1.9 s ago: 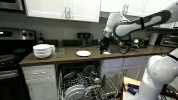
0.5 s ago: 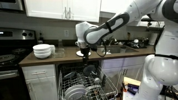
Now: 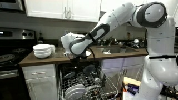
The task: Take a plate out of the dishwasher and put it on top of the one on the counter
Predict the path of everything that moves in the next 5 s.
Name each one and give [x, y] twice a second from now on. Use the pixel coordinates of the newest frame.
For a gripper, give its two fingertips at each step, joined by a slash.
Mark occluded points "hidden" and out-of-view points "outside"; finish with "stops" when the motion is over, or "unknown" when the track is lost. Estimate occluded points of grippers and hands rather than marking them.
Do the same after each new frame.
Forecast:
white plate: [75, 91] [75, 91] [75, 91] [75, 91] [75, 91] [75, 91] [75, 91] [75, 90] [75, 90] [76, 89] [77, 88]
gripper: [80, 68]/[79, 75] [77, 78]/[78, 85] [78, 80]/[79, 85] [77, 77]/[80, 82] [76, 77]/[78, 83] [72, 79]/[74, 85] [73, 80]/[75, 86] [73, 82]/[74, 87] [74, 84]/[74, 87] [72, 83]/[72, 86] [72, 86]/[72, 86]

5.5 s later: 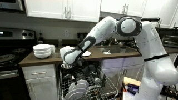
white plate: [79, 87] [81, 78] [83, 69] [84, 66] [84, 62] [85, 59] [86, 57] [87, 55] [87, 54] [86, 52] [85, 50]
gripper: [76, 84]/[76, 84] [81, 76]/[81, 76] [81, 67]/[81, 67] [82, 59]/[82, 60] [81, 58]/[81, 59] [84, 58]/[84, 59] [86, 55]/[86, 56] [88, 54]/[88, 55] [88, 56]/[88, 56] [87, 53]/[87, 54] [86, 50]/[86, 51]

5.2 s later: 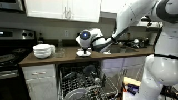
white plate: [85, 49] [84, 50] [84, 51] [84, 51] [83, 51] [83, 51] [83, 51] [83, 51] [83, 52] stops
gripper: [85, 50]/[85, 50] [84, 50]/[84, 51] [85, 52]/[85, 52] [85, 52]/[85, 52] [84, 51]/[84, 52] [83, 52]/[83, 52] [83, 52]/[83, 52] [82, 51]/[82, 52] [82, 52]/[82, 53] [83, 52]/[82, 55] [81, 51]/[81, 55]

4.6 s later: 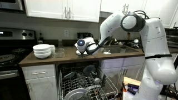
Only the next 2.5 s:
gripper: [82, 52]/[82, 55] [81, 50]/[81, 55] [80, 50]/[79, 55] [81, 49]/[81, 55] [79, 47]/[79, 54] [78, 47]/[78, 53]

